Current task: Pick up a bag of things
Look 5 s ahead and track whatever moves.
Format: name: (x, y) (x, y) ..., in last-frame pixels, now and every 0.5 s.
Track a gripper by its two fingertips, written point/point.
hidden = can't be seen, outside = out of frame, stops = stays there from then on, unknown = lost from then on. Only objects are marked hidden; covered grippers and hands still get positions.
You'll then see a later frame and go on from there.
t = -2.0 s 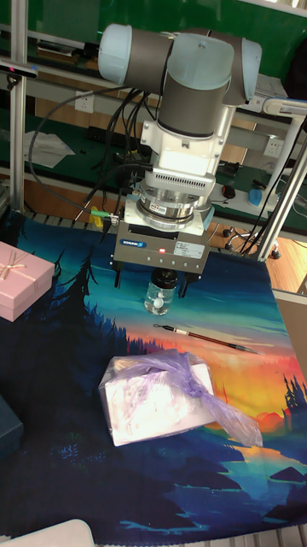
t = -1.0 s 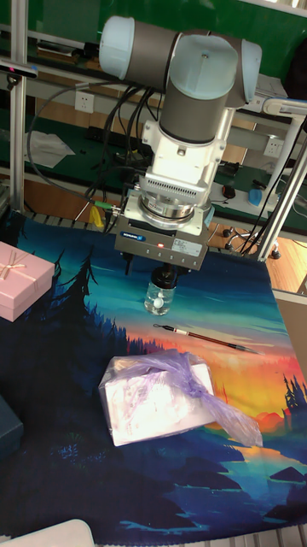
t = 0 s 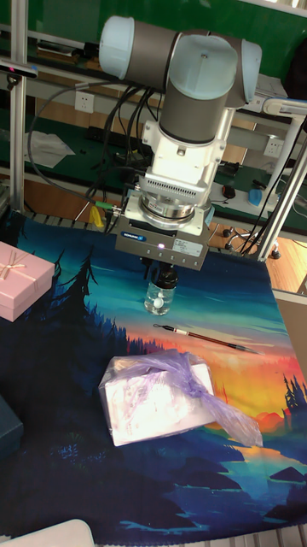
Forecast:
gripper: (146, 279)/(156, 281) (148, 280)/(156, 282) (149, 282)/(157, 283) (151, 283)/(157, 284) (150, 282)/(155, 283) (149, 281)/(154, 282) (148, 281)/(154, 282) (148, 280)/(153, 281) stops

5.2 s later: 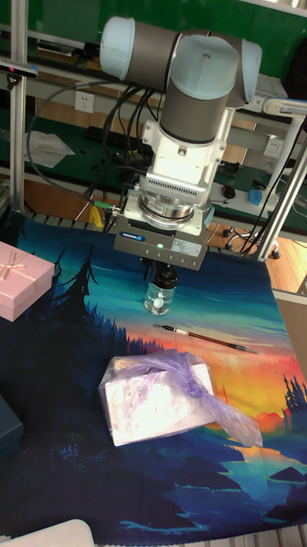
gripper: (145, 280)/(151, 281) (146, 281)/(152, 282) (147, 282)/(153, 283) (151, 281)/(157, 282) (155, 281)/(161, 282) (161, 281)/(167, 282) (165, 281)/(171, 282) (159, 281)/(166, 282) (153, 281)/(160, 282) (142, 278)/(150, 280) (151, 280)/(159, 281)

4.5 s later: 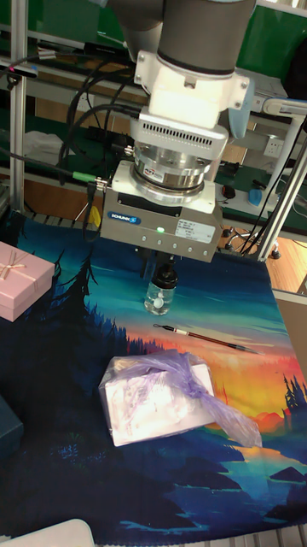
gripper: (142, 278)/(150, 280) (151, 280)/(159, 281) (160, 282)/(167, 283) (168, 286)/(174, 287) (171, 295)/(178, 297) (171, 296)/(178, 297) (170, 297)/(178, 299) (169, 299)/(177, 301) (170, 304)/(177, 305) (177, 319)/(184, 320) (185, 331)/(192, 332)

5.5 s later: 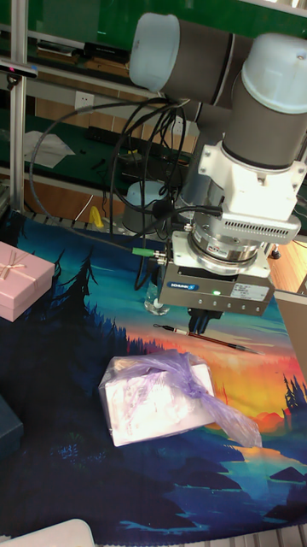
gripper: (193, 333)/(201, 334) (198, 334)/(206, 335) (198, 351)/(205, 351) (189, 381)/(196, 381) (183, 377)/(197, 374) (178, 372)/(198, 368) (174, 371)/(198, 366) (175, 376)/(199, 371) (176, 381)/(200, 377) (176, 384)/(200, 380) (175, 386)/(199, 381)

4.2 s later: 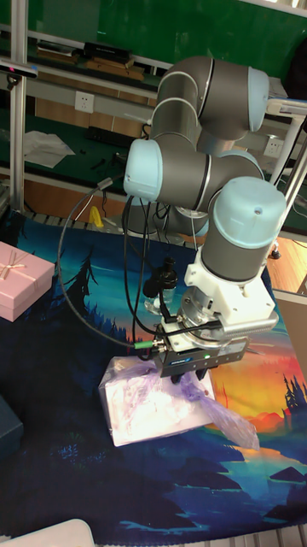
purple plastic bag with boxes: (167, 399) (167, 399) (167, 399) (167, 399) (167, 399) (167, 399) (167, 399) (166, 400) (168, 401) (171, 403) (175, 404)
gripper: (177, 384)/(201, 379) (176, 385)/(199, 380) (175, 387)/(198, 381) (175, 389)/(198, 384) (175, 394)/(198, 388) (177, 392)/(196, 387) (179, 390)/(194, 386) (183, 390)/(193, 388) (187, 391)/(193, 390) (191, 392)/(196, 391) (194, 381)/(200, 380)

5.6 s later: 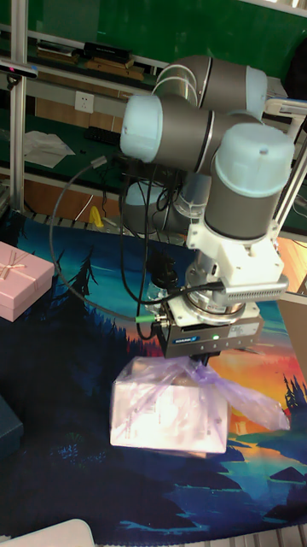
purple plastic bag with boxes: (179, 406) (178, 398) (176, 391) (174, 387) (171, 390) (168, 392) (167, 394) stops
gripper: (198, 367)/(204, 366) (196, 349)/(203, 348) (195, 331)/(202, 330) (194, 323)/(201, 322) (193, 330)/(201, 330) (193, 338)/(201, 337) (191, 341)/(198, 341) (185, 338)/(192, 338) (179, 336)/(186, 336) (170, 336)/(176, 336) (162, 336)/(168, 336)

